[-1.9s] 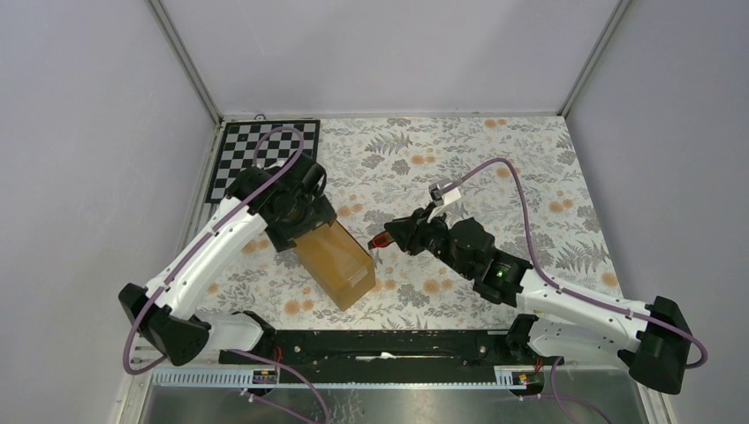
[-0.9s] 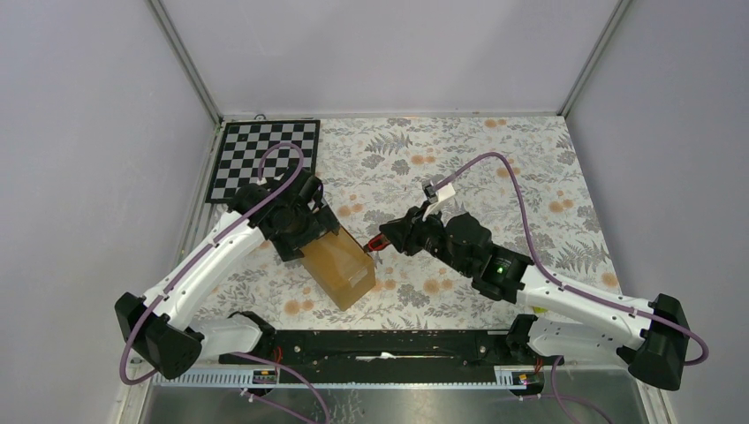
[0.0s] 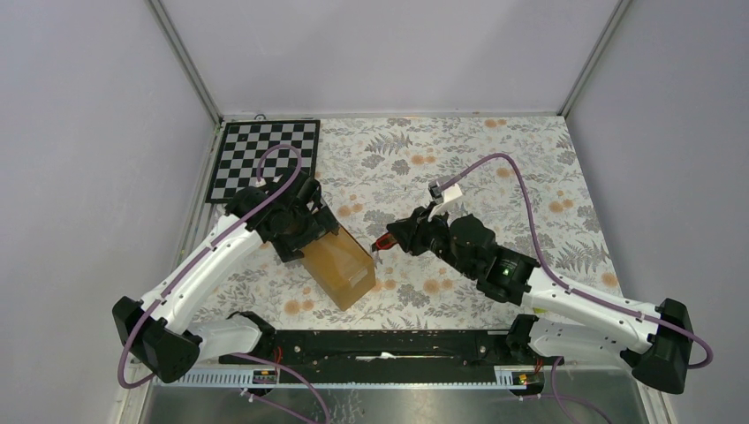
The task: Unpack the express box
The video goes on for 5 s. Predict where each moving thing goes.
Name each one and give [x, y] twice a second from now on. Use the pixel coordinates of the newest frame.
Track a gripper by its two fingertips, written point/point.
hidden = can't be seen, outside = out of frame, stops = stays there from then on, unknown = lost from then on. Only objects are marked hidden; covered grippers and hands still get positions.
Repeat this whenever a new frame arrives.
brown cardboard box: [334, 261] [334, 261] [334, 256] [334, 251] [335, 247] [334, 247] [332, 244] stops
red utility knife: [392, 238] [391, 244] [389, 241] [387, 238] [386, 236] [389, 226] [394, 192] [400, 216] [403, 234] [399, 243] [396, 245]
robot's left gripper: [304, 253]/[336, 232] [302, 253]/[334, 232] [292, 228]/[325, 210] [319, 194]/[346, 197] [353, 202]/[360, 234] [387, 232]/[388, 249] [382, 212]/[384, 217] [383, 216]/[385, 220] [379, 217]/[380, 220] [372, 221]/[374, 224] [371, 222]/[373, 225]
robot's right gripper: [388, 225]/[394, 222] [385, 231]/[391, 227] [374, 239]/[379, 233] [383, 209]/[386, 201] [384, 222]/[383, 214] [381, 219]/[380, 212] [385, 203]/[397, 184] [400, 193]/[423, 194] [389, 229]/[405, 226] [384, 241]/[390, 244] [383, 249]/[388, 253]

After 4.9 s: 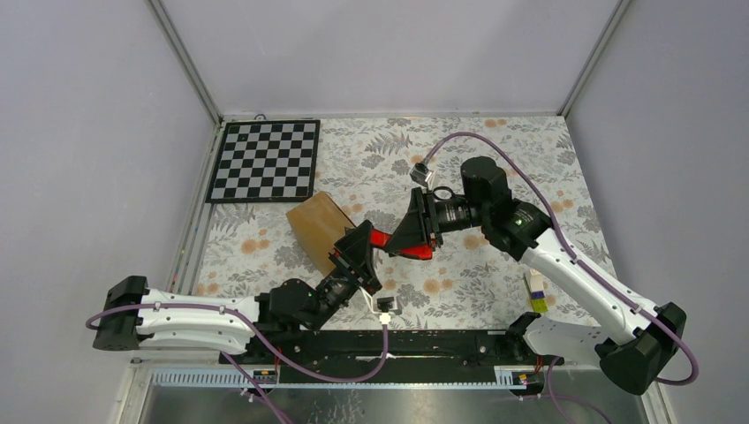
red utility knife: [397, 245] [394, 248] [392, 261] [390, 274] [387, 287] [378, 287] stops
robot's left gripper: [371, 222]/[373, 225] [368, 219]/[375, 231] [329, 200]/[362, 230] [296, 173]/[339, 175] [328, 177]/[362, 166] [291, 175]/[322, 160] [293, 179]/[323, 165] stops
robot's right gripper: [384, 249]/[388, 253] [384, 255]/[387, 257] [395, 255]/[398, 255] [399, 275]/[402, 275] [384, 295]/[386, 296] [372, 293]/[374, 295] stops

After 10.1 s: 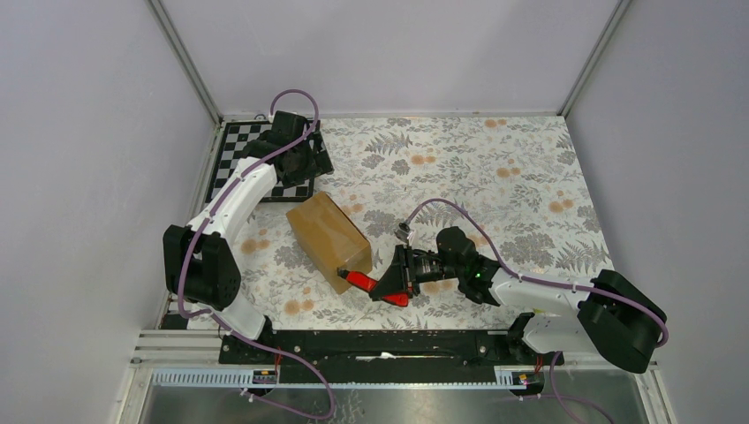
robot's left gripper: [303, 181]/[330, 170] [302, 180]/[330, 170] [302, 180]/[330, 170] [302, 180]/[330, 170] [302, 180]/[330, 170] [302, 180]/[329, 170] [302, 180]/[329, 170] [301, 178]/[328, 168] [308, 153]/[336, 144] [316, 160]/[340, 156] [312, 185]/[331, 183]

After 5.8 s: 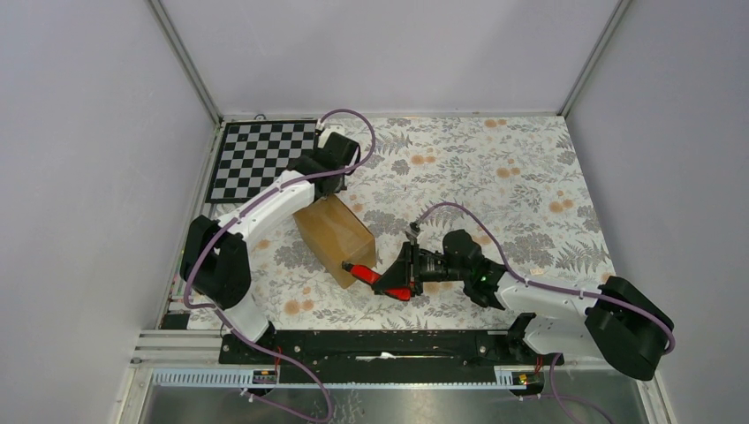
brown cardboard box: [334, 237] [335, 236] [335, 235] [337, 232] [343, 222] [346, 218] [347, 219] [346, 222] [344, 226] stops
red utility knife: [377, 281] [377, 280] [377, 279] [377, 276] [377, 265] [376, 260] [377, 258] [379, 261] [380, 266] stops
robot's left gripper: [329, 183]/[329, 183] [329, 182]/[330, 182] [331, 180]/[331, 180] [331, 180]/[332, 180] [335, 173]/[350, 173] [354, 168]/[370, 168] [376, 189]/[379, 189] [377, 193]/[377, 193] [380, 205]/[380, 205] [382, 212]/[383, 213] [383, 214]/[383, 214]
robot's right gripper: [372, 285]/[374, 289] [372, 284]/[374, 287] [372, 282]/[373, 285] [371, 281]/[373, 284] [369, 270]/[372, 273] [367, 262]/[369, 266] [369, 260]/[371, 264] [371, 262]/[374, 266] [373, 268]/[375, 271] stops

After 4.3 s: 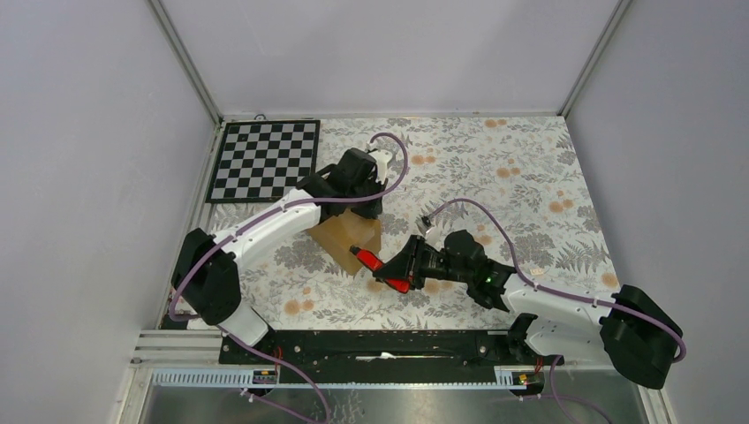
brown cardboard box: [344, 230] [345, 230] [346, 225] [345, 218] [344, 211] [343, 205] [345, 210] [348, 215] [349, 219] stops
red utility knife: [380, 269] [383, 271] [379, 267] [378, 261] [377, 256] [377, 251] [376, 253] [376, 255] [377, 258] [379, 261] [382, 264]
robot's left gripper: [381, 211]/[381, 211] [383, 214]/[384, 214] [385, 214]/[385, 214] [358, 188]/[362, 188] [302, 162]/[320, 159] [307, 155]/[334, 150] [323, 157]/[352, 156] [333, 163]/[354, 167] [337, 167]/[354, 170] stops
robot's right gripper: [374, 272]/[377, 275] [377, 273]/[380, 277] [372, 269]/[374, 272] [374, 259]/[377, 262] [370, 254]/[373, 257] [370, 253]/[372, 257] [369, 254]/[372, 257] [370, 256]/[372, 260] [371, 260]/[374, 264] [369, 263]/[371, 266] [377, 266]/[378, 269]

